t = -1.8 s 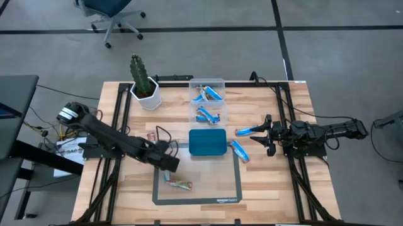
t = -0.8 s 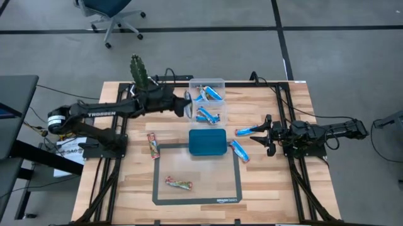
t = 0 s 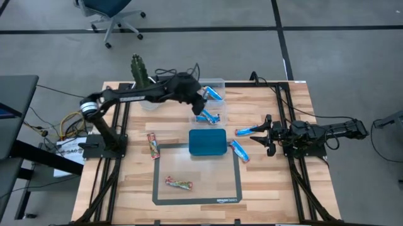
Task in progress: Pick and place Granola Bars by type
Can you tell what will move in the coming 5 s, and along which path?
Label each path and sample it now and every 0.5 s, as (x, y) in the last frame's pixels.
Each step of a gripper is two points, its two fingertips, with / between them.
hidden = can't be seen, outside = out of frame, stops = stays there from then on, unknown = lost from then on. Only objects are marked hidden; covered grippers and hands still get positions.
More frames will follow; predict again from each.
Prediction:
blue granola bar: (203, 100) (206, 104) (211, 112) stops
robot's left gripper: (205, 99)/(206, 100) (206, 102)/(207, 104) (204, 103)/(206, 108) (184, 111)/(187, 115) (156, 135)/(161, 136) (145, 139)/(151, 139) (146, 140)/(152, 141) (152, 147)/(161, 148) (148, 142)/(156, 143) (145, 144)/(152, 145) (148, 147)/(155, 149)

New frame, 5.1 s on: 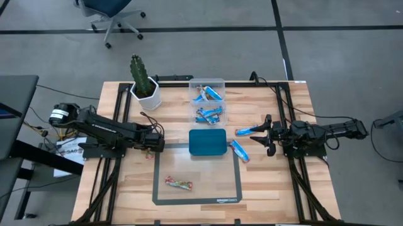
red and green granola bar: (150, 146) (156, 145) (169, 129) (182, 128) (194, 133) (206, 137) (208, 140) (208, 139) (210, 145) stops
robot's left gripper: (148, 147)/(156, 149) (152, 147)/(155, 148) (170, 130)/(172, 131) (182, 118)/(183, 120) (188, 125)/(189, 128) (206, 137)/(207, 141) (209, 141)/(208, 144) (208, 138)/(208, 143) (208, 132)/(209, 140) (191, 134)/(192, 141) (168, 147)/(166, 154)

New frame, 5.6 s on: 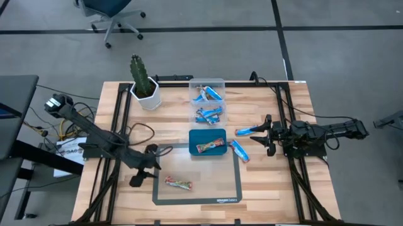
red and green granola bar: (179, 183) (179, 183) (179, 183) (179, 183) (179, 183) (181, 182) (186, 179) (190, 176) (193, 159) (193, 134) (207, 125)
robot's left gripper: (162, 170)/(158, 178) (165, 173)/(162, 180) (172, 178)/(168, 186) (178, 177)/(172, 188) (178, 176)/(172, 186) (177, 178)/(173, 187) (175, 182)/(174, 185) (182, 183)/(181, 187) (192, 158)/(191, 162) (194, 136)/(194, 140) (205, 128)/(206, 132)

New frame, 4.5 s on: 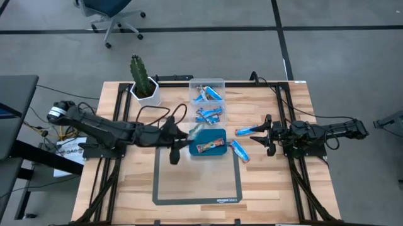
red and green granola bar: (193, 134) (207, 125) (208, 136) (206, 140) stops
robot's left gripper: (194, 136)/(194, 140) (205, 128)/(206, 132) (205, 141)/(205, 144) (204, 139)/(204, 143) (203, 135)/(204, 142) (176, 138)/(177, 145) (164, 136)/(164, 142) (160, 133)/(159, 140) (155, 125)/(155, 132) (157, 126)/(156, 134) (158, 128)/(158, 136)

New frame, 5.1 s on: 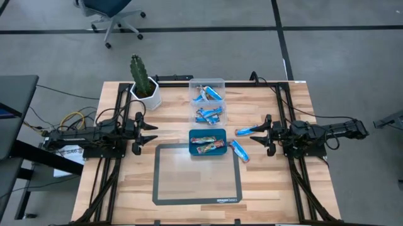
blue granola bar: (247, 131) (247, 131) (247, 131) (247, 131) (247, 131) (247, 130) (246, 130) (240, 126) (232, 126) (221, 133) (211, 139)
robot's right gripper: (250, 137)/(250, 130) (251, 136)/(250, 130) (255, 128)/(252, 126) (249, 128)/(252, 124) (248, 136)/(249, 128) (249, 132)/(250, 125) (248, 129)/(248, 128) (245, 127)/(245, 127) (235, 124)/(235, 123) (223, 138)/(223, 138) (215, 140)/(215, 139)

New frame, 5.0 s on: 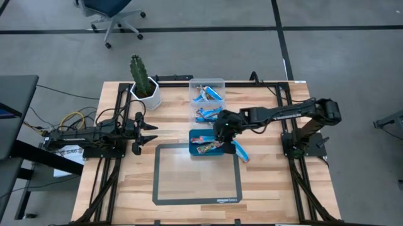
robot's right gripper: (215, 140)/(215, 139) (220, 141)/(220, 136) (238, 134)/(242, 128) (237, 150)/(243, 142) (237, 156)/(242, 149) (238, 154)/(239, 151) (236, 143)/(238, 141) (240, 142)/(243, 139) (238, 152)/(244, 143) (238, 153)/(241, 147) (240, 149)/(240, 149)

